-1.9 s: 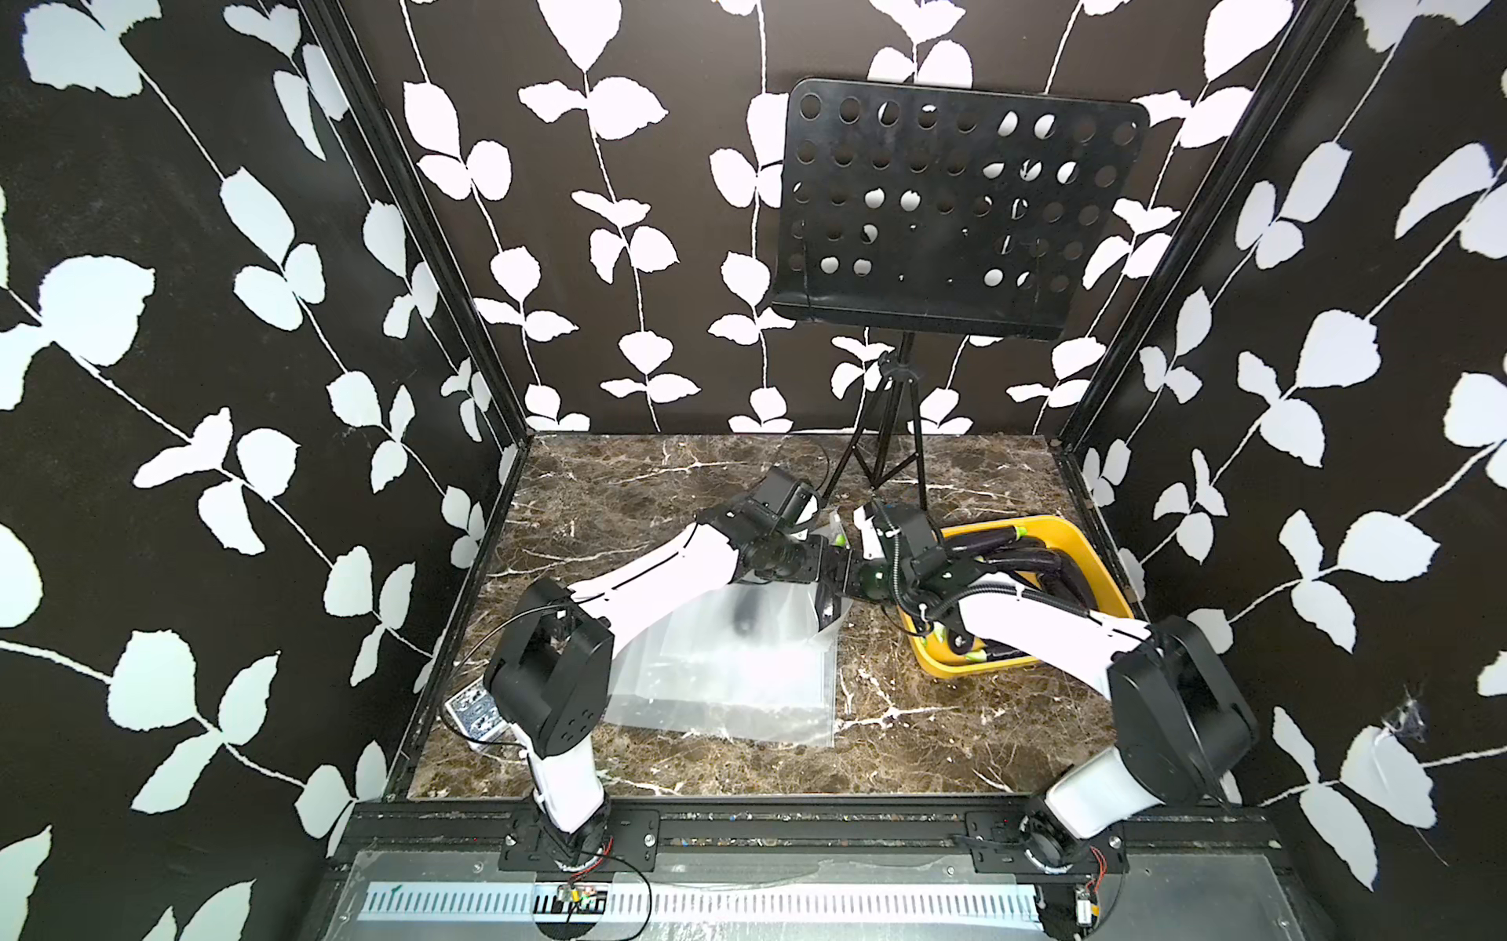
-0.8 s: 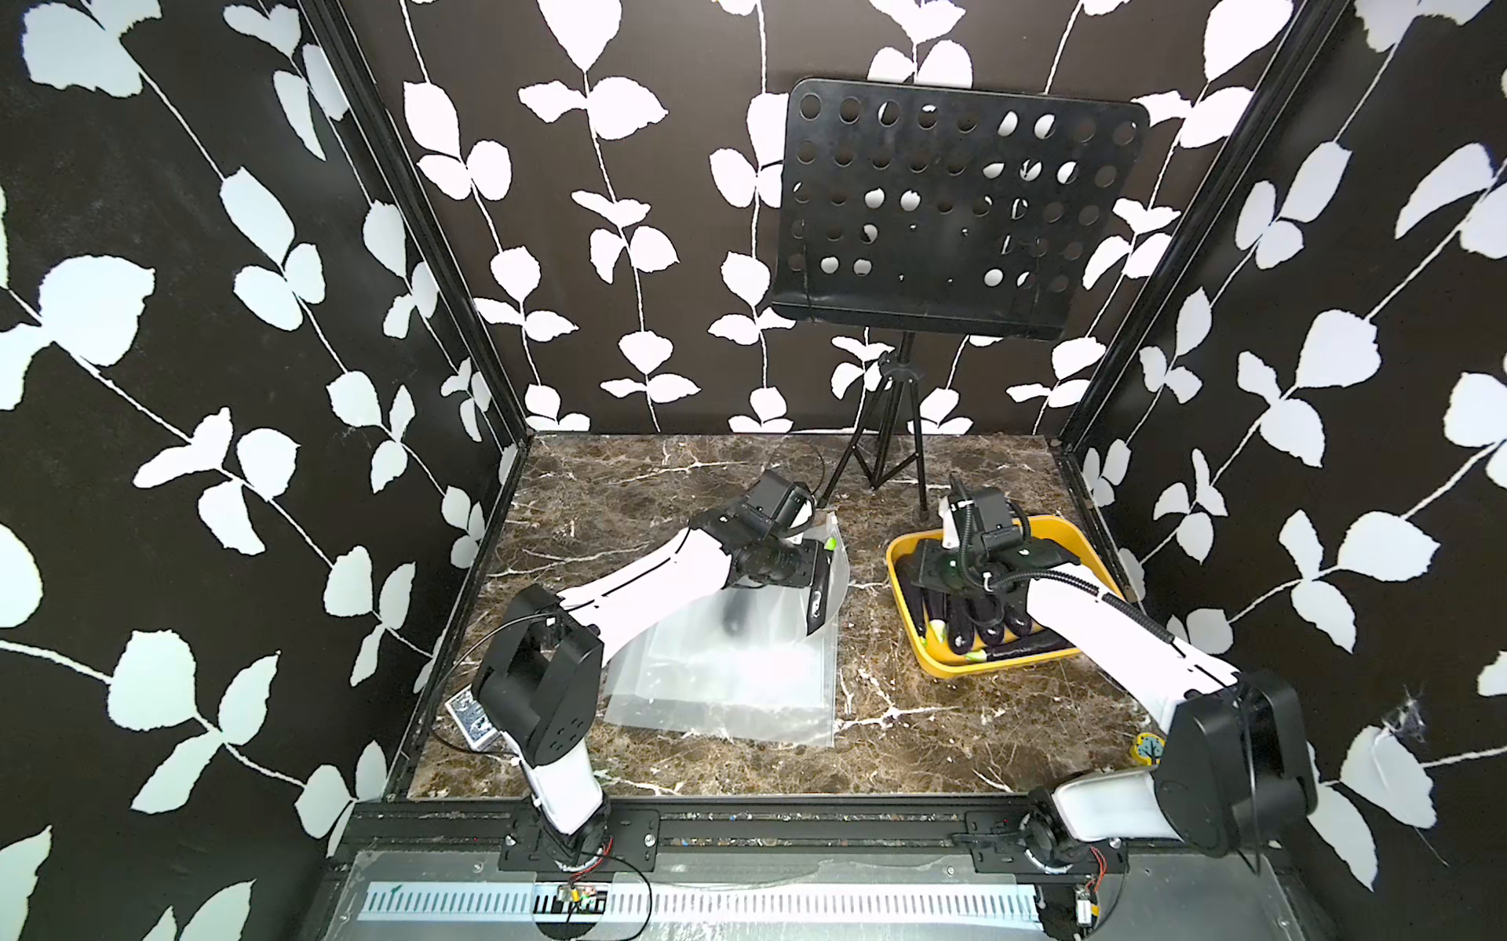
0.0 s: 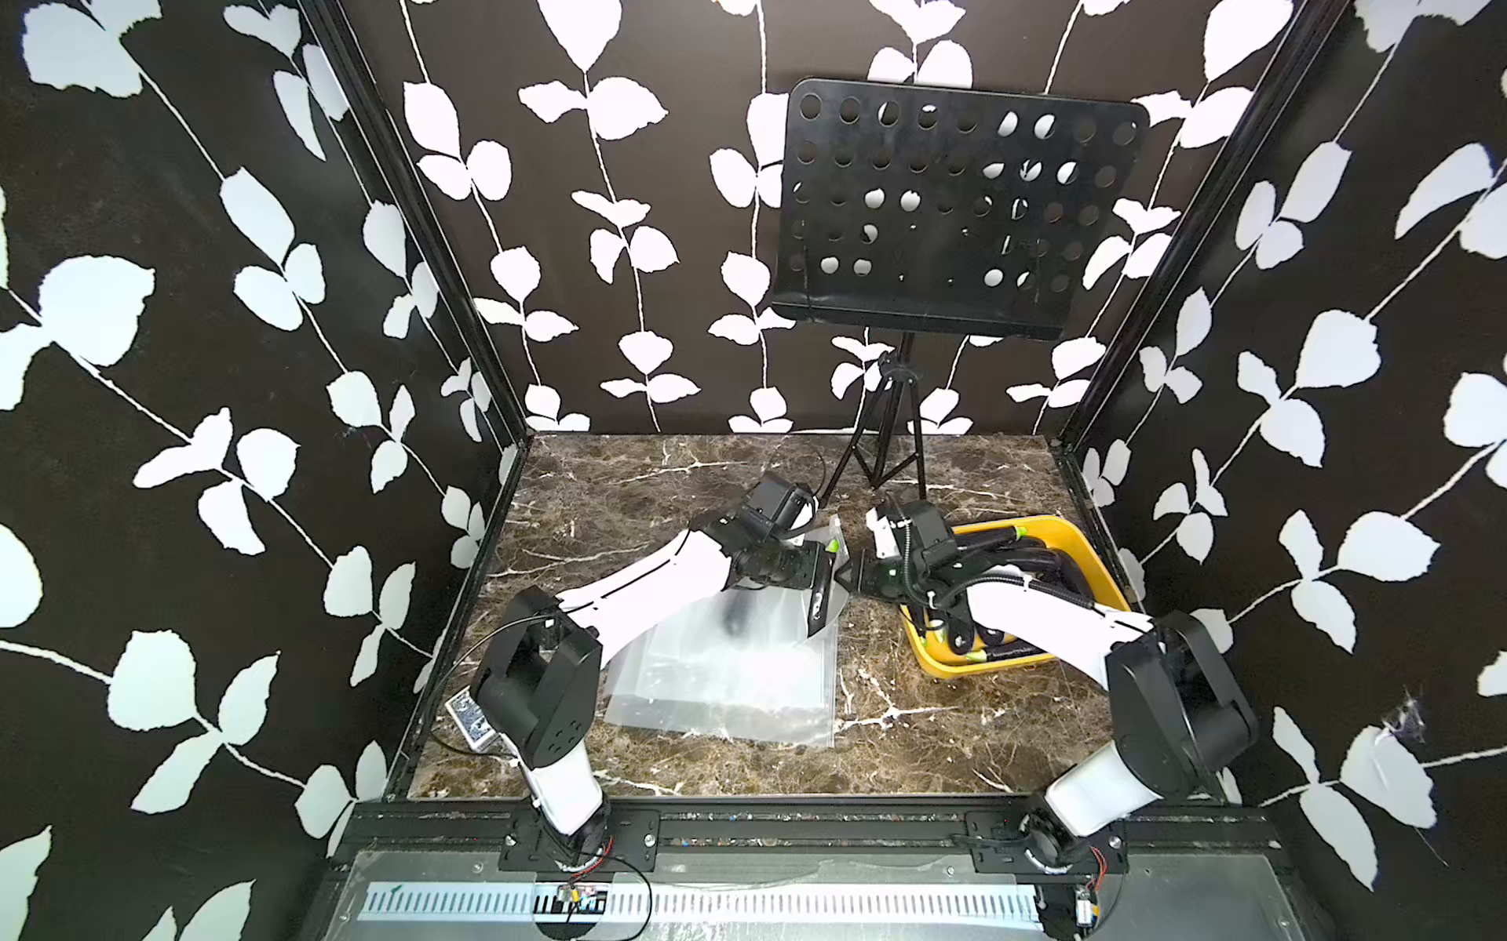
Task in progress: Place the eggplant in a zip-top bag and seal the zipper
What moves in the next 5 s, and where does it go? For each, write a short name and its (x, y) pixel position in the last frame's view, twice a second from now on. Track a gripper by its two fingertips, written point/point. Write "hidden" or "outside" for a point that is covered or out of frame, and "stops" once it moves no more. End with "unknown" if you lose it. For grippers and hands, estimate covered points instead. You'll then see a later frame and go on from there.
clear zip-top bag: (775, 602) (780, 582) (772, 559) (769, 575) (779, 600) stops
purple eggplant: (819, 586) (806, 562) (770, 567) (746, 600) (751, 614) stops
purple eggplant: (935, 602) (935, 602) (935, 602) (935, 602) (935, 602) (935, 600) (935, 598) (928, 590) (897, 543) (858, 549) (839, 562)
left gripper: (815, 562)/(815, 572) (797, 550)/(797, 559) (784, 528)/(784, 537) (805, 533)/(805, 542) (829, 559)/(829, 568) stops
right gripper: (836, 572)/(838, 581) (819, 534)/(821, 543) (788, 502)/(790, 511) (815, 532)/(817, 541) (870, 556)/(875, 568) (894, 560)/(906, 573) (911, 581)/(933, 590) (913, 579)/(932, 586) (892, 543)/(904, 555) (855, 555)/(861, 569) (836, 566)/(841, 580)

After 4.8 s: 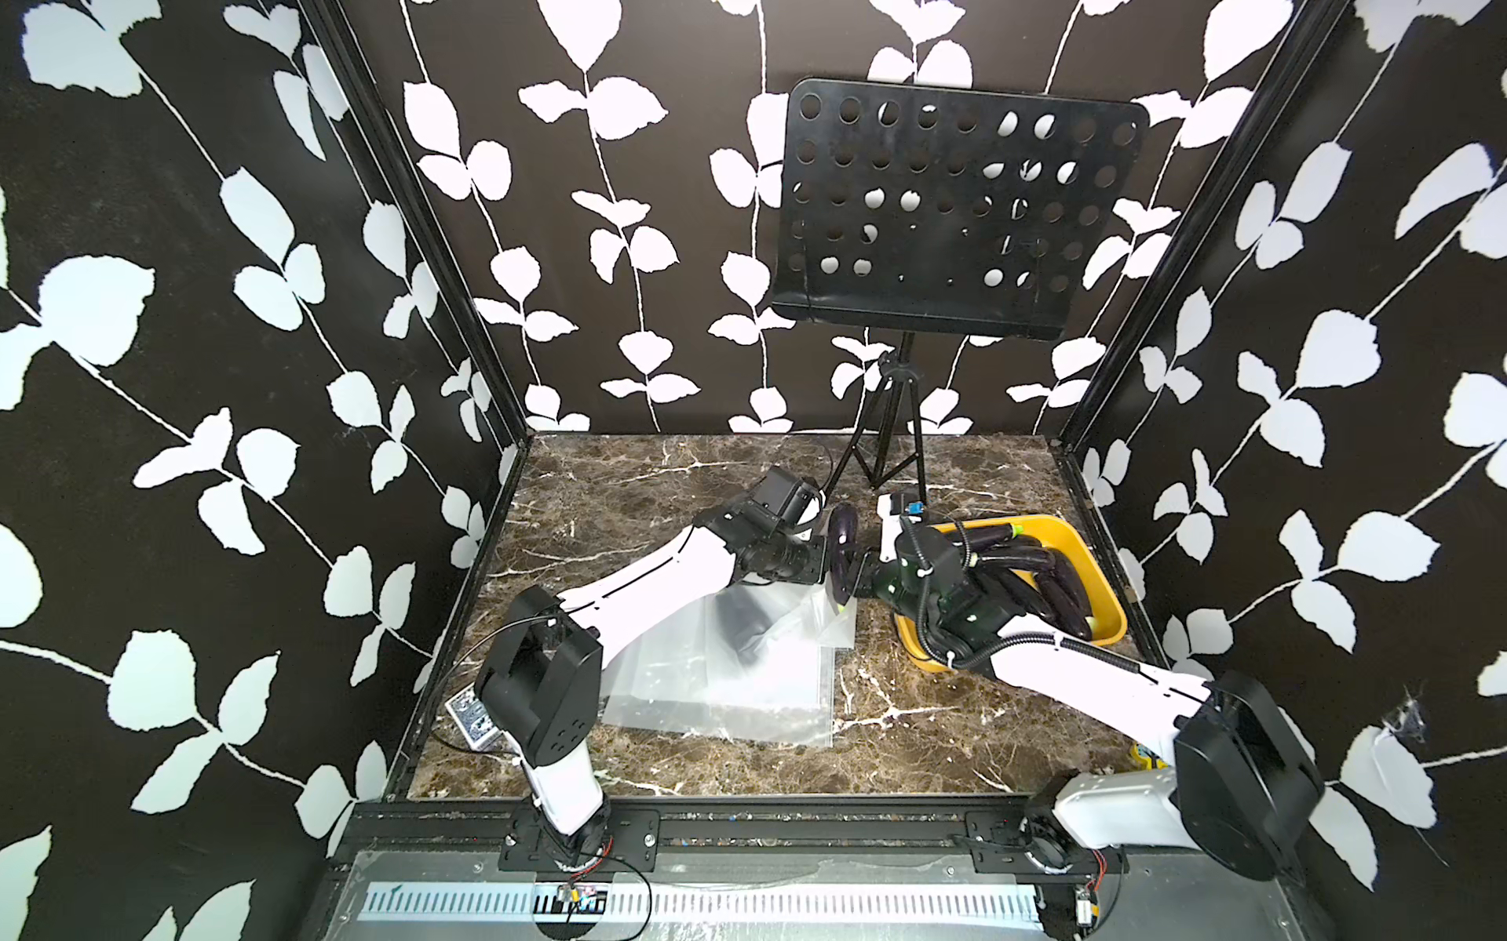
clear zip-top bag: (777, 600) (774, 600) (772, 600) (772, 600) (787, 586) (760, 538) (752, 579) (763, 602) (773, 609) stops
purple eggplant: (735, 621) (727, 621) (723, 621) (723, 621) (745, 617) (751, 588) (720, 614) (714, 625) stops
purple eggplant: (749, 614) (741, 612) (737, 612) (737, 612) (762, 608) (759, 580) (732, 607) stops
purple eggplant: (841, 558) (835, 570) (830, 578) (827, 583) (833, 573) (772, 561) (742, 599) stops
left gripper: (824, 560)/(824, 569) (821, 558)/(821, 568) (819, 558)/(819, 567) (819, 558)/(819, 567) (811, 551)/(811, 561) (763, 524)/(763, 533) (778, 526)/(778, 535) (823, 554)/(823, 563) (839, 564)/(839, 573) stops
right gripper: (838, 565)/(843, 579) (832, 568)/(837, 582) (837, 566)/(841, 581) (855, 559)/(857, 575) (849, 551)/(851, 564) (772, 504)/(774, 513) (781, 525)/(783, 534) (833, 560)/(836, 569) (894, 556)/(900, 570) (908, 574)/(925, 584) (909, 578)/(926, 586)

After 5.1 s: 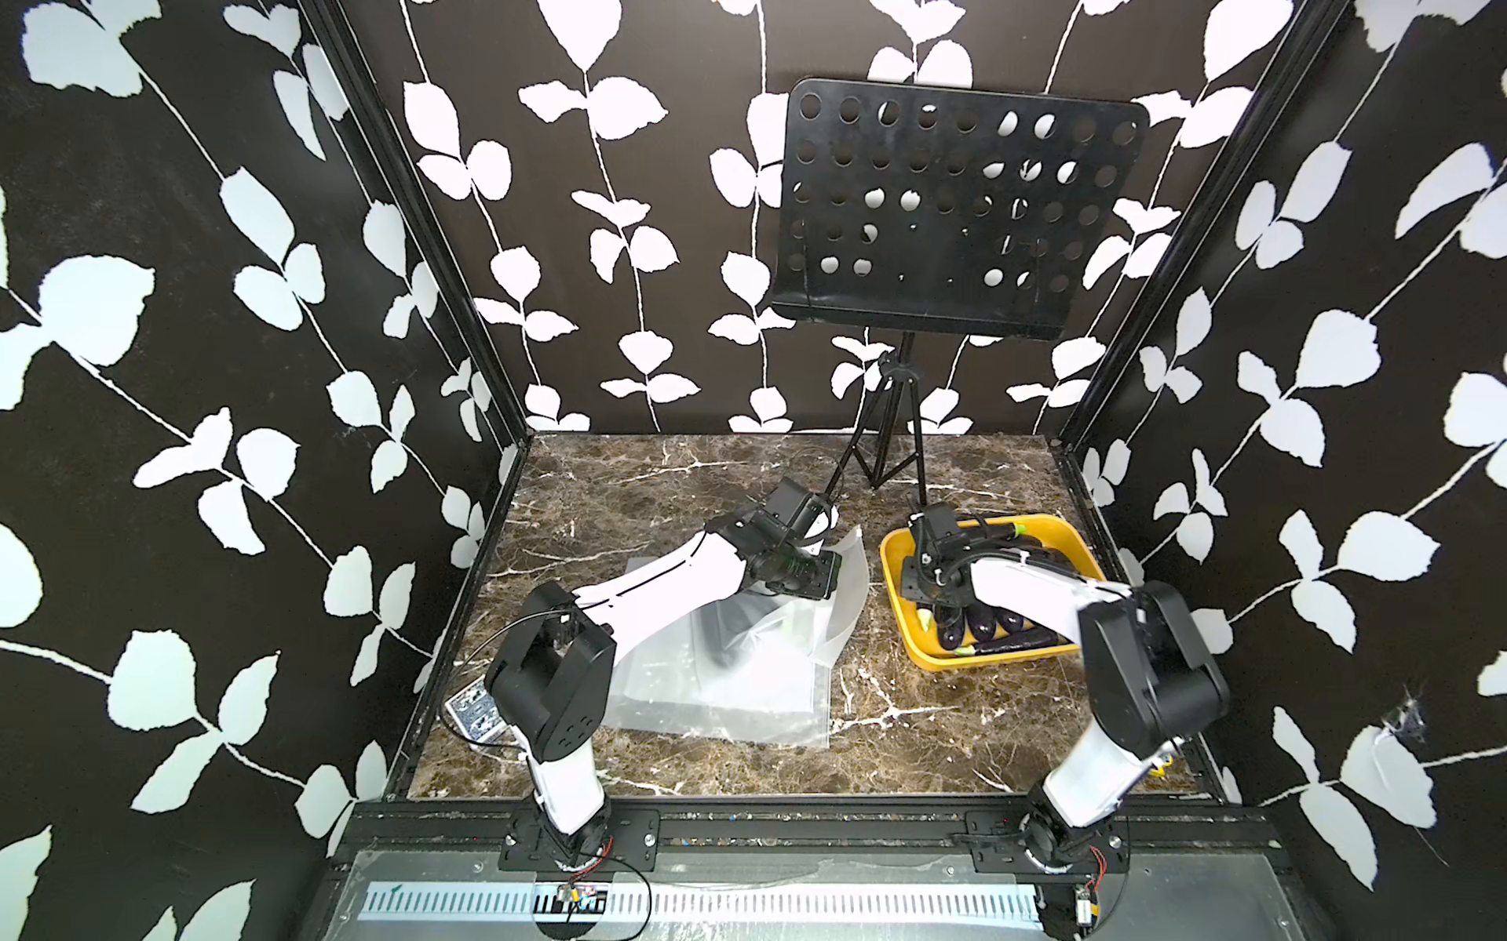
clear zip-top bag: (775, 609) (775, 609) (775, 609) (777, 613) (777, 614) (771, 610) (770, 609) (775, 601) (782, 590) (791, 567) (706, 553)
purple eggplant: (716, 626) (716, 626) (716, 626) (720, 628) (724, 628) (719, 624) (718, 623) (727, 622) (737, 620) (758, 612) (666, 600)
purple eggplant: (730, 619) (730, 619) (730, 619) (734, 621) (738, 621) (733, 617) (732, 616) (739, 614) (748, 611) (765, 605) (673, 593)
purple eggplant: (751, 607) (751, 607) (751, 607) (753, 611) (755, 612) (750, 608) (749, 607) (753, 604) (758, 599) (772, 595) (681, 583)
purple eggplant: (921, 588) (897, 572) (864, 616) (858, 587) (855, 583) (845, 581) (845, 583) (833, 581) (818, 578) (796, 576) (692, 576)
left gripper: (838, 569)/(838, 579) (838, 569)/(838, 579) (838, 569)/(838, 579) (842, 579)/(842, 589) (839, 581)/(839, 590) (828, 571)/(828, 580) (826, 569)/(826, 579) (829, 556)/(829, 566) (832, 540)/(832, 550) (815, 527)/(815, 536) (725, 506)/(725, 515)
right gripper: (909, 579)/(925, 586) (892, 567)/(902, 579) (857, 602)/(864, 616) (855, 569)/(862, 583) (851, 566)/(856, 580) (856, 563)/(861, 575) (861, 578)/(866, 587) (855, 567)/(859, 576) (846, 548)/(849, 558) (824, 520)/(826, 529) (732, 513)/(735, 522)

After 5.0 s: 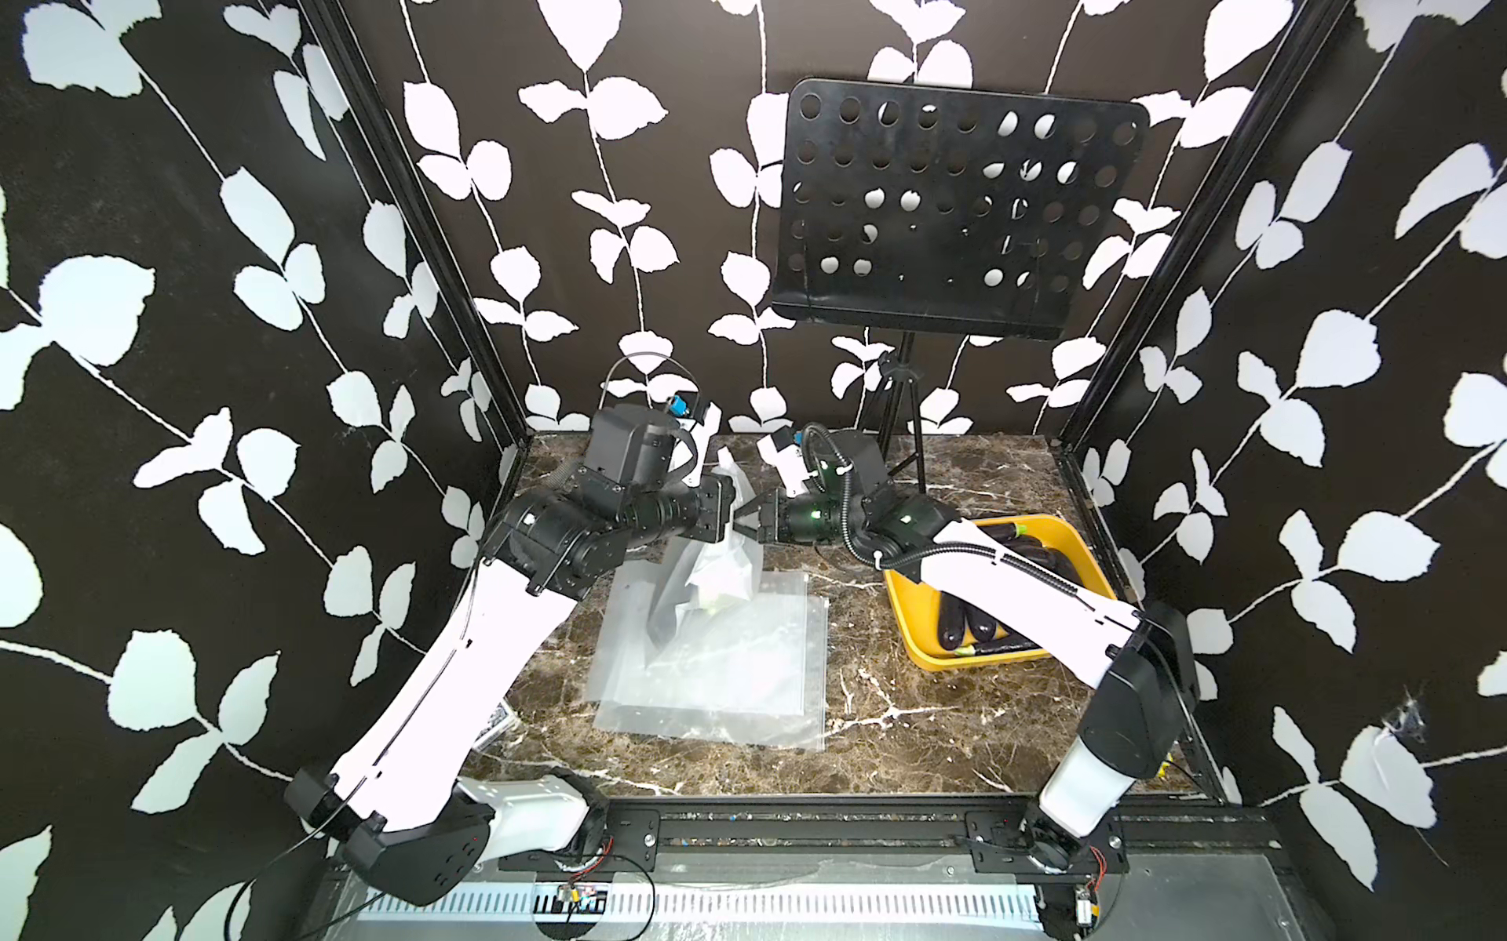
clear zip-top bag: (706, 553) (763, 614) (777, 623) (776, 623) (775, 621) (772, 619) (770, 618) stops
purple eggplant: (666, 600) (716, 642) (718, 647) (717, 646) (716, 645) (714, 645) (713, 645) stops
purple eggplant: (673, 593) (732, 633) (735, 638) (734, 637) (732, 635) (730, 634) (728, 634) stops
purple eggplant: (681, 583) (746, 621) (751, 628) (750, 627) (746, 626) (744, 624) (742, 623) (739, 621) stops
purple eggplant: (692, 576) (761, 619) (768, 626) (766, 625) (763, 623) (761, 623) (758, 622) (756, 621) stops
purple eggplant: (949, 607) (949, 607) (949, 607) (949, 607) (949, 607) (914, 594) (878, 580) (843, 567) (842, 575) stops
left gripper: (725, 506)/(725, 515) (826, 567)/(826, 576) (852, 583)/(852, 593) (850, 582)/(850, 591) (845, 579)/(845, 588) (841, 575)/(841, 584) (836, 571)/(836, 580) stops
right gripper: (732, 513)/(735, 522) (834, 586)/(836, 595) (867, 576)/(869, 586) (913, 572)/(926, 583) (933, 598)/(954, 602) (902, 594)/(918, 602) (871, 591)/(883, 602) (841, 588)/(848, 602) stops

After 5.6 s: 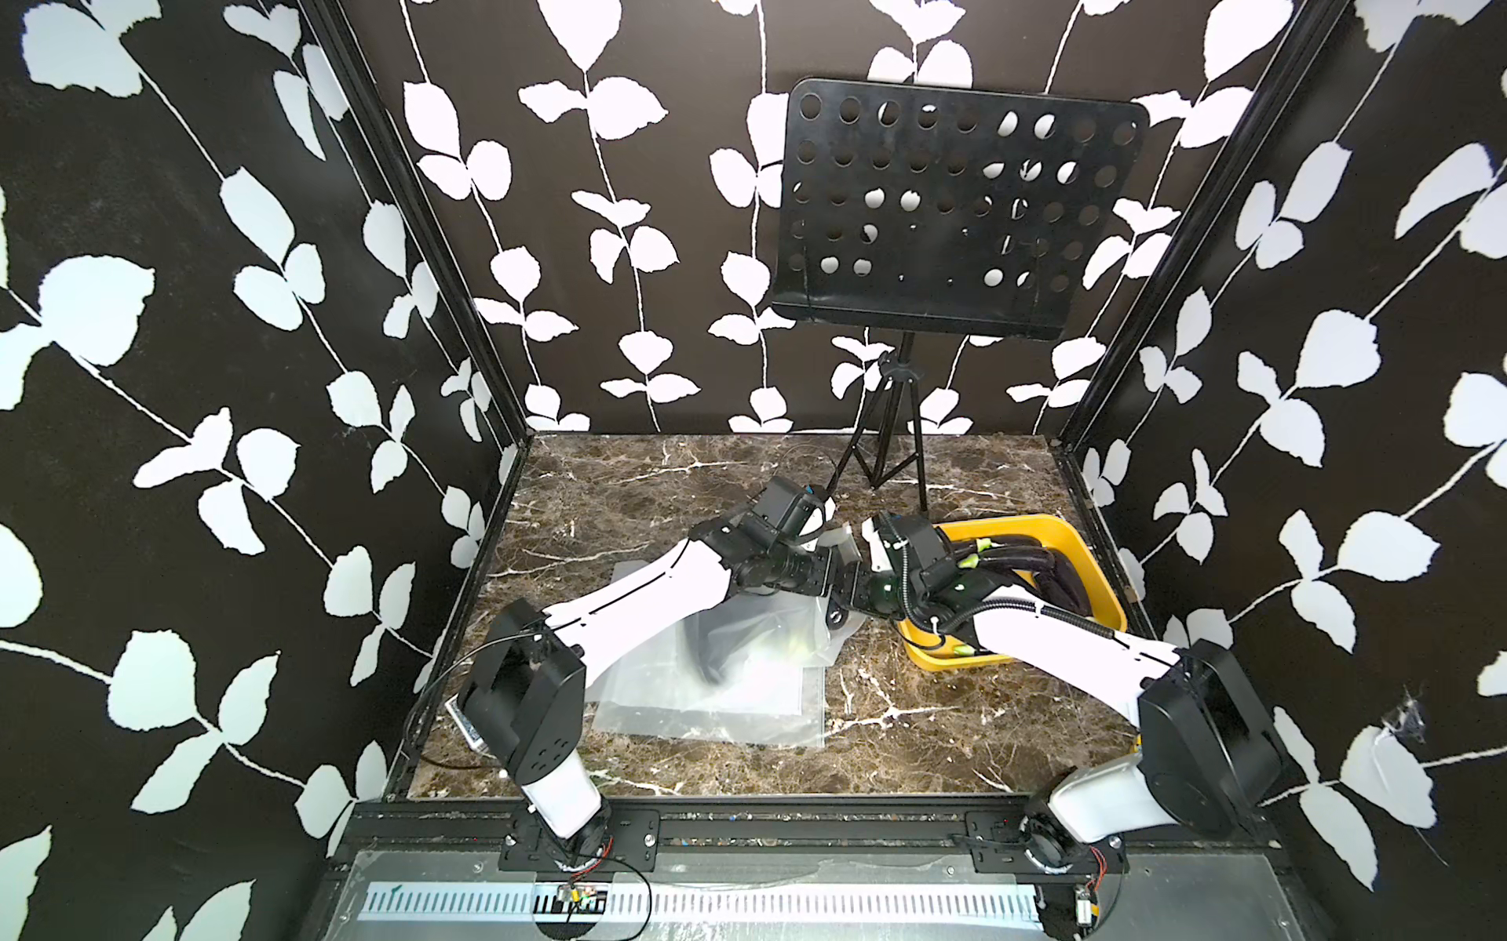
clear zip-top bag: (761, 612) (762, 611) (763, 610) (778, 578) (776, 548) (690, 558) (711, 579) (732, 600) (753, 621) stops
purple eggplant: (702, 645) (698, 641) (695, 638) (735, 619) (754, 601) (650, 609) (665, 623) (680, 638) (695, 652) stops
purple eggplant: (716, 630) (714, 628) (712, 626) (746, 609) (761, 594) (657, 602) (675, 615) (693, 627) (711, 640) stops
purple eggplant: (730, 616) (728, 615) (726, 614) (756, 599) (766, 585) (664, 593) (685, 604) (706, 615) (728, 626) stops
purple eggplant: (744, 616) (742, 614) (740, 612) (766, 596) (773, 582) (671, 588) (696, 602) (721, 616) (746, 630) stops
purple eggplant: (841, 583) (807, 593) (774, 603) (783, 592) (778, 581) (676, 590) (704, 604) (732, 617) (761, 630) stops
left gripper: (829, 567)/(829, 576) (822, 564)/(822, 573) (816, 561)/(816, 570) (795, 538)/(795, 547) (766, 513)/(766, 523) (723, 503)/(723, 513) (759, 525)/(759, 535) (795, 547)/(795, 557) (831, 569)/(831, 579) stops
right gripper: (838, 583)/(843, 598) (845, 582)/(848, 596) (851, 581)/(854, 595) (830, 538)/(832, 549) (795, 497)/(797, 506) (730, 510)/(732, 520) (805, 525)/(809, 536) (879, 540)/(886, 553) (954, 555)/(963, 569) (1001, 559)/(1013, 573) (1014, 567)/(1029, 582)

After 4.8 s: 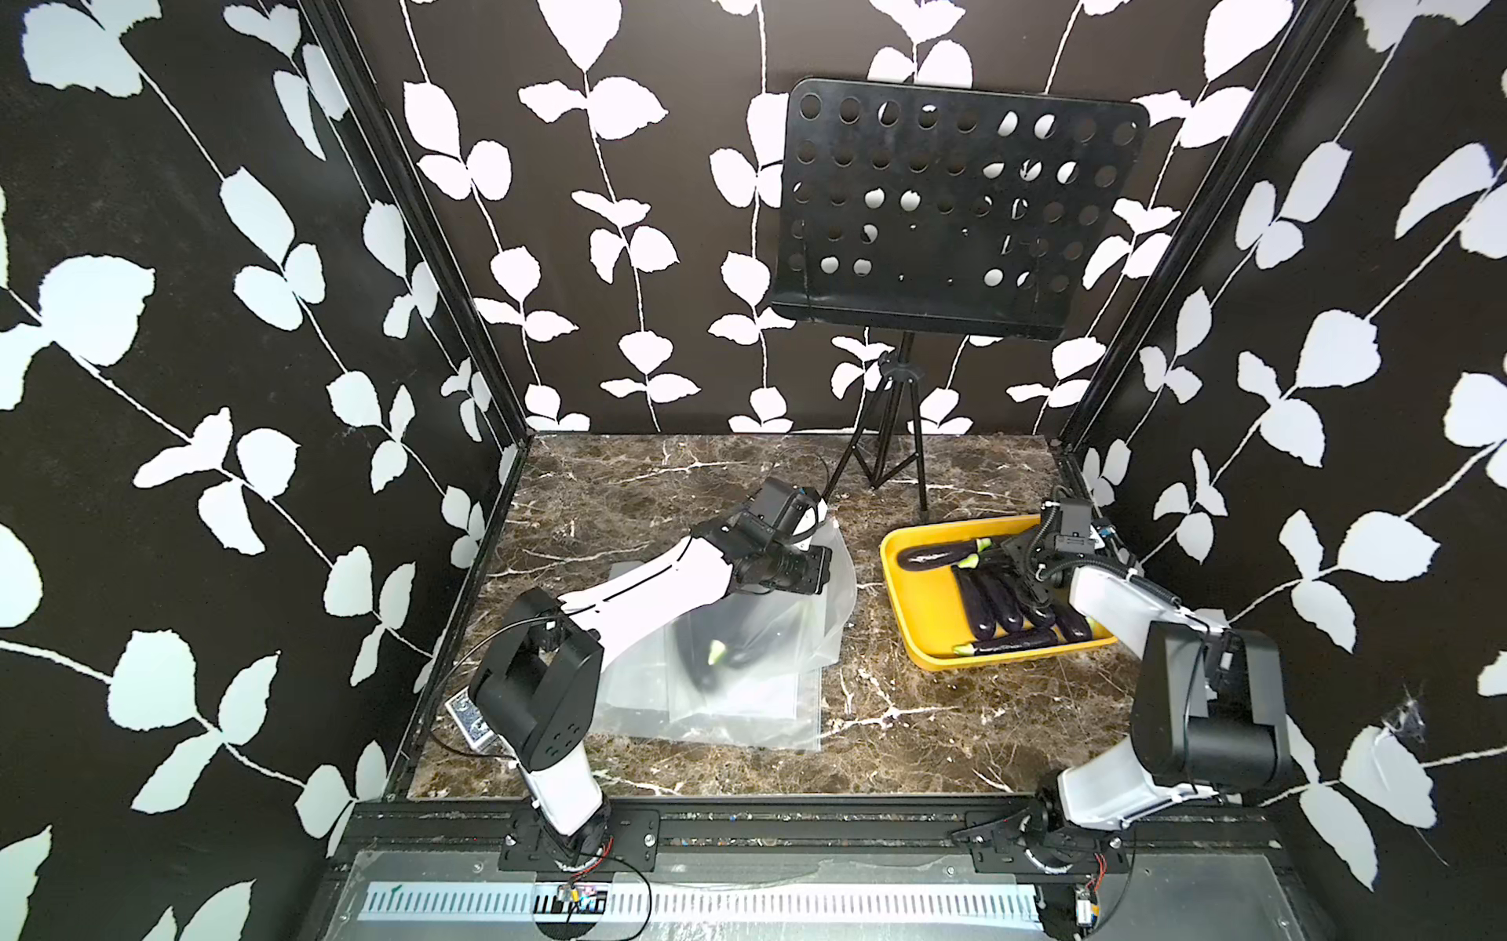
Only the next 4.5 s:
purple eggplant: (1027, 590) (1027, 590) (1022, 583) (932, 540) (857, 537) (835, 558) (832, 583) (822, 583) stops
right gripper: (1015, 565)/(1029, 579) (1013, 572)/(1029, 586) (1013, 572)/(1029, 586) (930, 536)/(941, 550) (859, 533)/(865, 547) (836, 551)/(841, 565) (830, 572)/(834, 586) (826, 565)/(831, 579) (826, 529)/(831, 541) (843, 567)/(848, 579)

